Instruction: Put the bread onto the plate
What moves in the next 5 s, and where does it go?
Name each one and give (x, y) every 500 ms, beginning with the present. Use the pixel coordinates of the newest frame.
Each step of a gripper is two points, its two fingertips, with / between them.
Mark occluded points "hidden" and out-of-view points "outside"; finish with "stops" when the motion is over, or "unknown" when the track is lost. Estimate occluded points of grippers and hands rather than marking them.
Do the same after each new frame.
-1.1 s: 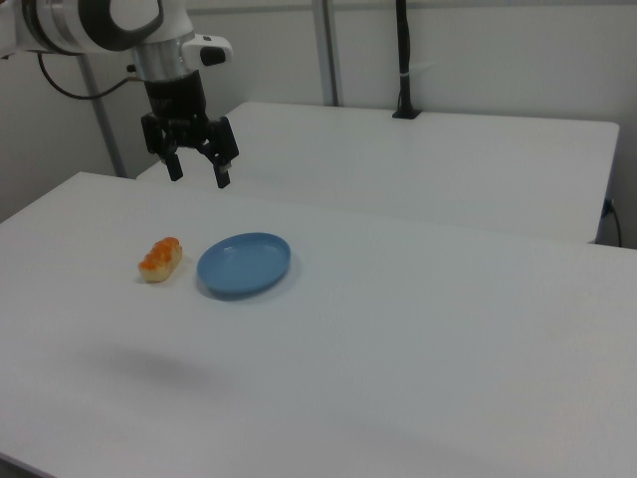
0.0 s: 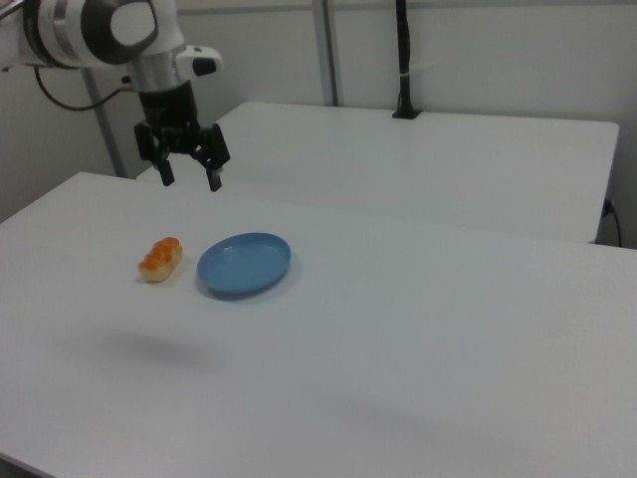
orange-topped bread: (160, 260) (160, 260) (168, 250) (180, 236) (192, 222) (218, 241) (240, 259) stops
gripper: (215, 189)/(172, 185) (184, 228)/(147, 224) (168, 258)/(137, 251) (173, 264)/(157, 261) (194, 228)/(185, 227) (248, 250)/(236, 249) (255, 266)/(228, 264) (257, 221)/(223, 220) (251, 187)/(213, 183) (241, 179)/(202, 174) (241, 183)/(201, 178)

